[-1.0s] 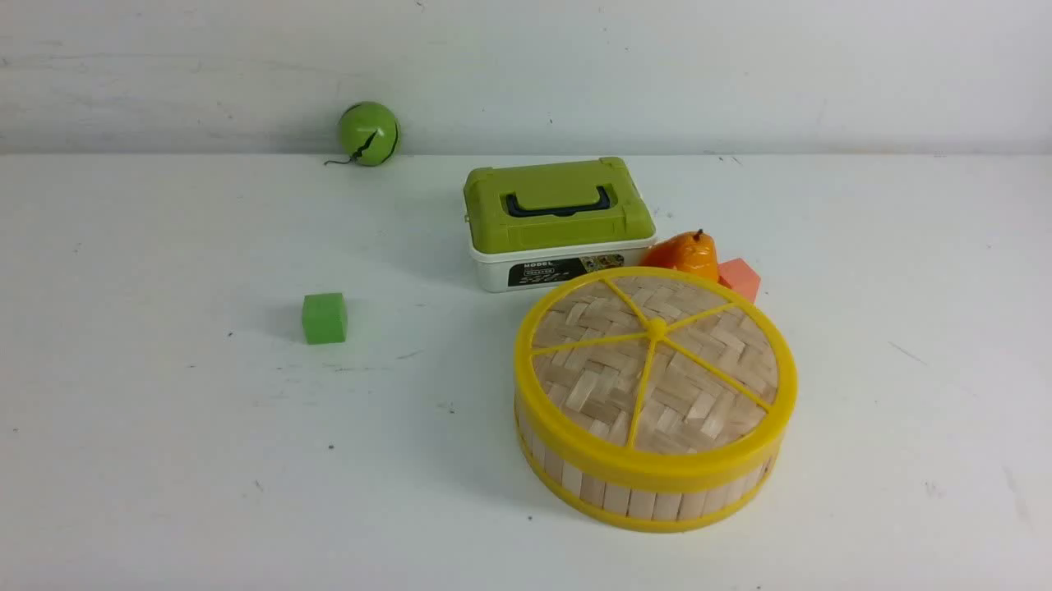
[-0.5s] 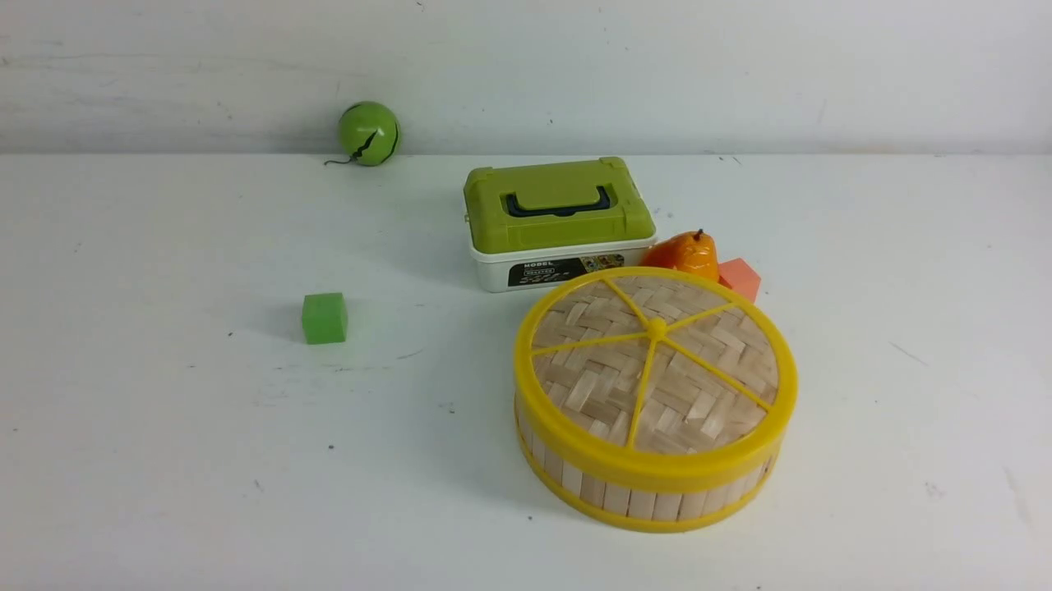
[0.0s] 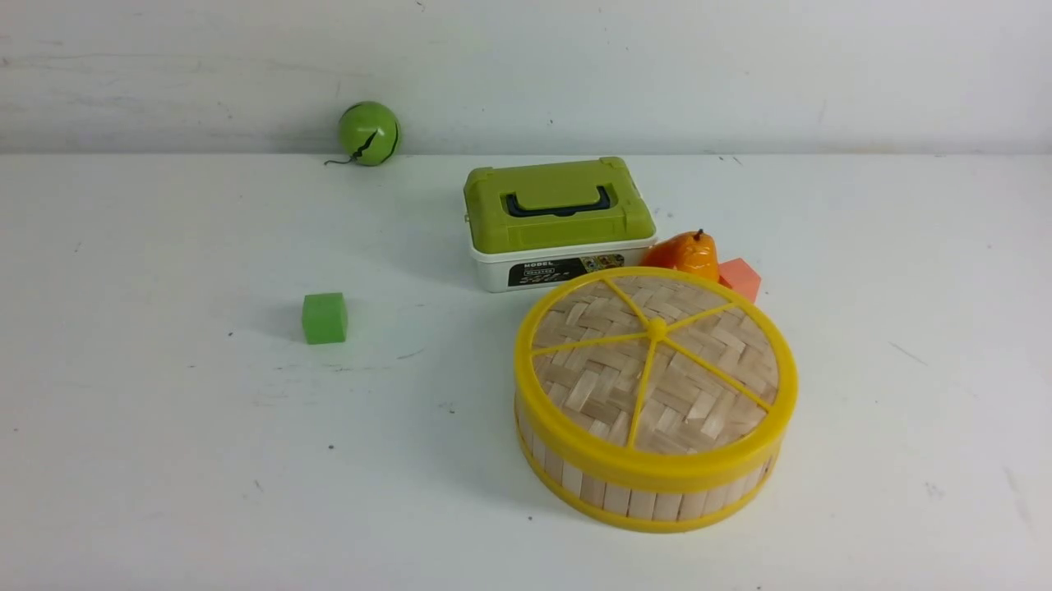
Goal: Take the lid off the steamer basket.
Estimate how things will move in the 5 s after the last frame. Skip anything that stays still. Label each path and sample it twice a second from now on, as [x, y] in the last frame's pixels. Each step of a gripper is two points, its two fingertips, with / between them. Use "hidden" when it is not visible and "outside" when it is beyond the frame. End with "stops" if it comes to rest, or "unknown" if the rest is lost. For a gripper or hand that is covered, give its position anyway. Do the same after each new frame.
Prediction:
woven bamboo lid with yellow rim: [656, 373] [656, 373] [656, 373] [656, 373] [656, 373] [657, 373] [692, 372] [862, 366] [1004, 384] [916, 428] [909, 424]
robot's right gripper: outside outside outside outside [948, 375]/[949, 374] [671, 287]/[700, 271] [637, 332]/[673, 313] [675, 268]/[688, 262] [1006, 321]/[1024, 318] [914, 381]/[929, 379] [898, 369]/[949, 365]

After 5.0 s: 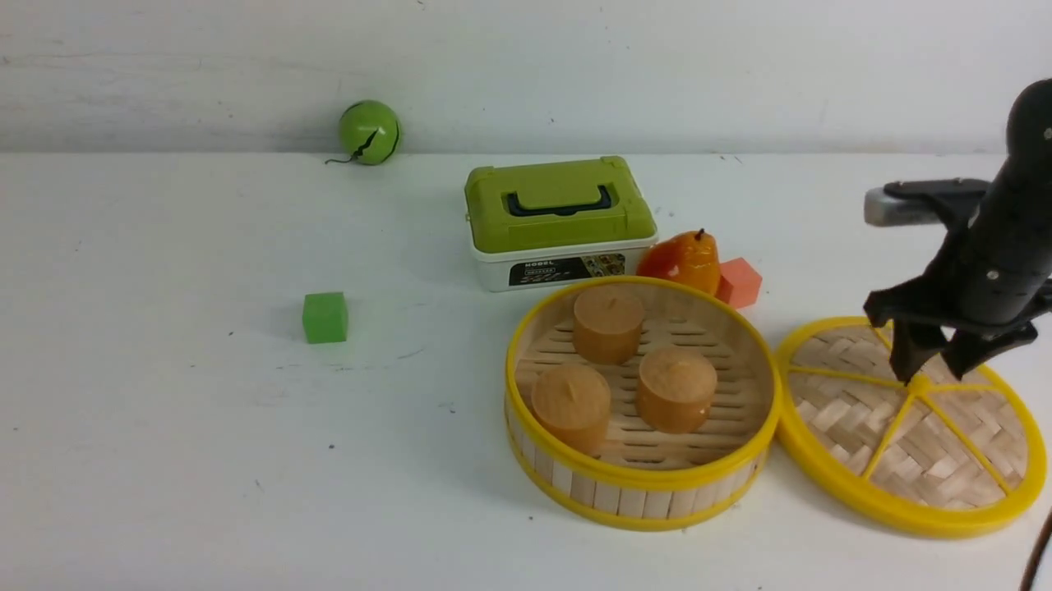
robot's right gripper: [898, 369]/[949, 365] outside outside outside outside outside outside stops

